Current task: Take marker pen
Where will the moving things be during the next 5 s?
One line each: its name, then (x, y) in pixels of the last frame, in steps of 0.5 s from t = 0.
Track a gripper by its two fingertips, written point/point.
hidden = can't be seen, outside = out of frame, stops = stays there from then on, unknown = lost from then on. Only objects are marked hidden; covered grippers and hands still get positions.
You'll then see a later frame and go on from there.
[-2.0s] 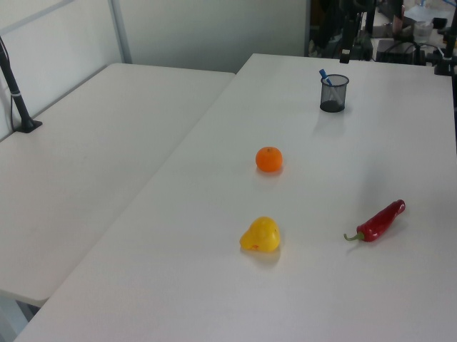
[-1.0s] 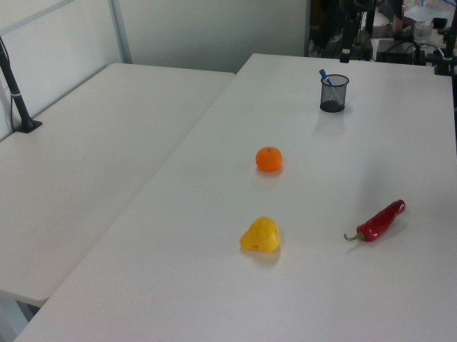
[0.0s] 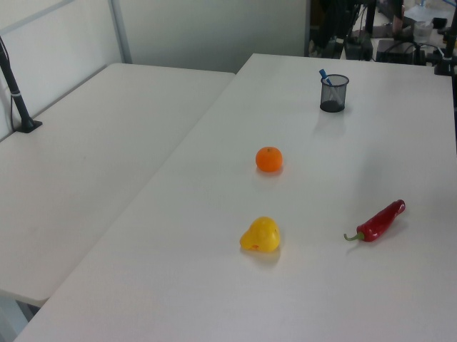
blue and white marker pen: (331, 88) (331, 88) (331, 88) (331, 88) (331, 88) (331, 88) (331, 88) (332, 88) (332, 87) (333, 70) (341, 37)
gripper: (344, 40)/(337, 52) (339, 27)/(328, 38) (340, 22)/(327, 32) (337, 29)/(323, 40) (333, 47)/(320, 58) (327, 59)/(316, 68) (323, 67)/(315, 74) (323, 71)/(319, 76) (322, 72)/(319, 75) (321, 51)/(319, 54) (330, 16)/(328, 18)

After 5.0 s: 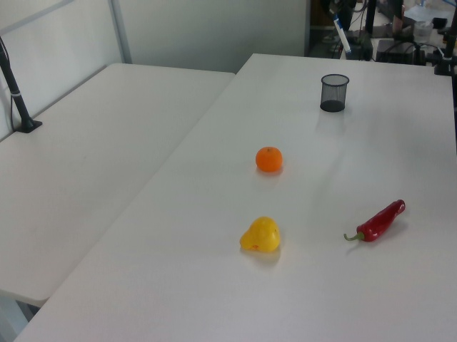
blue and white marker pen: (342, 35) (355, 36) (367, 58) (371, 98) (363, 136) (351, 160) (344, 175) (340, 180) stops
gripper: (332, 14)/(329, 16) (341, 11)/(339, 13) (347, 37)/(346, 39) (349, 90)/(348, 92) (336, 127)/(335, 129) (328, 148)/(327, 151) (319, 164)/(318, 167) (319, 157)/(316, 169) (322, 128)/(312, 141) (349, 75)/(336, 85) (365, 42)/(351, 50)

